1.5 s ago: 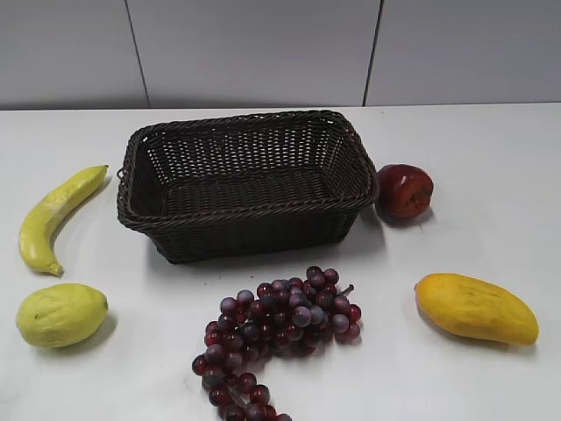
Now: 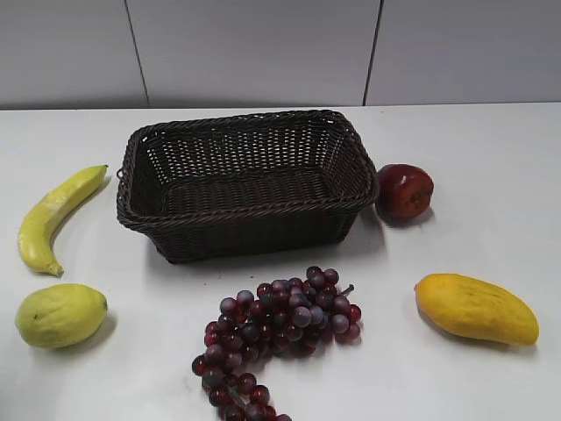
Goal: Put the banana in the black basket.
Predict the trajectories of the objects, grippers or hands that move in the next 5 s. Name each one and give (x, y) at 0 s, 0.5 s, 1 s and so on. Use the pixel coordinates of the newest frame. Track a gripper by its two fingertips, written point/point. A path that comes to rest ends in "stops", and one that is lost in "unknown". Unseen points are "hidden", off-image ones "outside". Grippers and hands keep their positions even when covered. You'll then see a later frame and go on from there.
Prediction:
yellow banana: (53, 214) (53, 214) (52, 214) (52, 213) (51, 168) (80, 52) (196, 65) (239, 143) (248, 173) (251, 182) (251, 182)
black robot gripper: outside outside (59, 221)/(5, 221) (59, 226)/(16, 225) (59, 183)/(16, 180) (91, 70)/(45, 64) (204, 84)/(169, 83) (238, 146)/(209, 149) (226, 122)/(201, 116) (94, 91)/(35, 78) outside

